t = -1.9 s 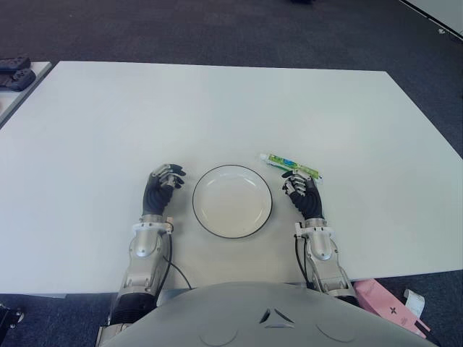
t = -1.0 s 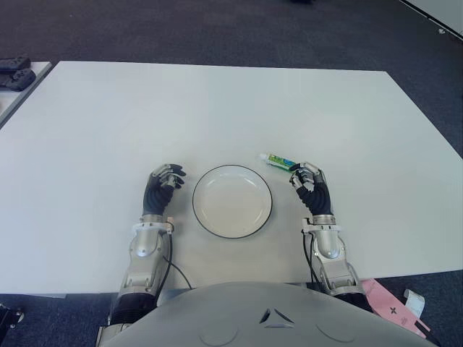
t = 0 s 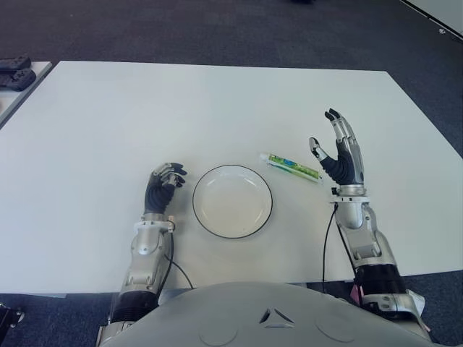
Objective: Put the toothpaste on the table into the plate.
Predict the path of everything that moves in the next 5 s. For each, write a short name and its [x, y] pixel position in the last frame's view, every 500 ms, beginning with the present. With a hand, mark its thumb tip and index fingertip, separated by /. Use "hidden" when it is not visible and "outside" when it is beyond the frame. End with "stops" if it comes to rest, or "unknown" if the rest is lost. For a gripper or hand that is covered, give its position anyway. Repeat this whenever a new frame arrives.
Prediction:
right robot hand: [312, 138]/[325, 113] [306, 135]/[309, 116] [299, 144]/[297, 129] [294, 152]/[290, 137] [294, 163]/[287, 147] [295, 174]/[286, 154] [290, 179]/[285, 158] [287, 178]/[283, 158] [284, 176]/[281, 158] [284, 170]/[281, 152] [280, 165]/[281, 147]

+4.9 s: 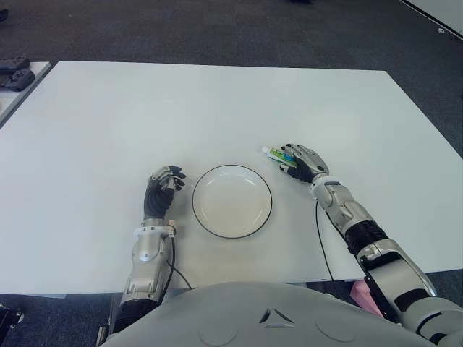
green toothpaste tube: [289, 160] [288, 160] [287, 160] [287, 160] [291, 159] [297, 155] [300, 154] [301, 155] [303, 158] [299, 148] [297, 135]
right robot hand: [281, 166]/[281, 147] [279, 164]/[281, 147] [277, 163]/[280, 147] [277, 163]/[279, 147] [280, 161]/[277, 146] [284, 159]/[279, 147] [287, 158]/[281, 149] [289, 158]/[282, 149] [291, 161]/[284, 152] [288, 152]/[283, 144] [287, 142]/[283, 131]

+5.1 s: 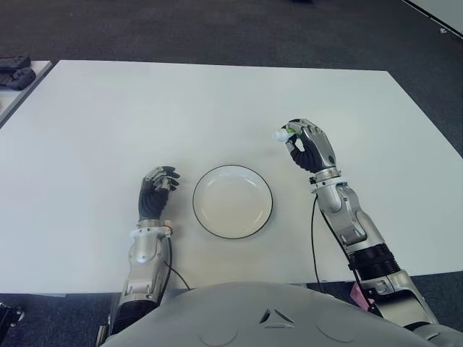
green toothpaste tube: [297, 132] [282, 134] [263, 145] [250, 160] [243, 170] [243, 177] [243, 182] [244, 188] [245, 191] [244, 197] [244, 198]
white plate with dark rim: [232, 202] [232, 202] [232, 202] [232, 202] [232, 202] [232, 202] [232, 201] [229, 200] [228, 196] stops
right robot hand: [287, 140]/[283, 128] [273, 144]/[266, 131] [257, 156]/[246, 142] [245, 172]/[233, 161] [239, 182]/[227, 171] [238, 188]/[227, 177] [237, 192]/[226, 182] [237, 200]/[226, 190] [236, 204]/[226, 191] [227, 216]/[218, 188] [227, 224]/[219, 189]

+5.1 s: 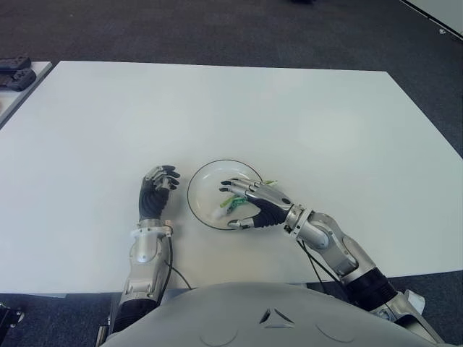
right robot hand: [228, 225]/[219, 189] [230, 224]/[221, 187] [236, 202]/[237, 160] [243, 188]/[252, 146] [251, 183]/[262, 154] [260, 179]/[273, 161] [272, 178]/[278, 168] [287, 177]/[281, 176] [286, 174]/[280, 174] stops

